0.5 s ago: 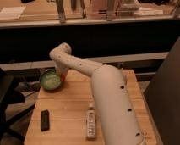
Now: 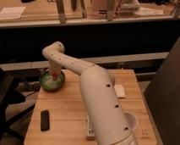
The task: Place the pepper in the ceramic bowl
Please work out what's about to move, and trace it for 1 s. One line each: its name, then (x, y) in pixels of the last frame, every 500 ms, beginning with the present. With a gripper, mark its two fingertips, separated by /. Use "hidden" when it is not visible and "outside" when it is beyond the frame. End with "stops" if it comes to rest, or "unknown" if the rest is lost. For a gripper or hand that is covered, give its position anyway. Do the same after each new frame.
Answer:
red pepper: (55, 76) (50, 79) (50, 79)
robot's right gripper: (57, 75)/(56, 75) (52, 79)/(48, 79) (59, 76)/(46, 77)

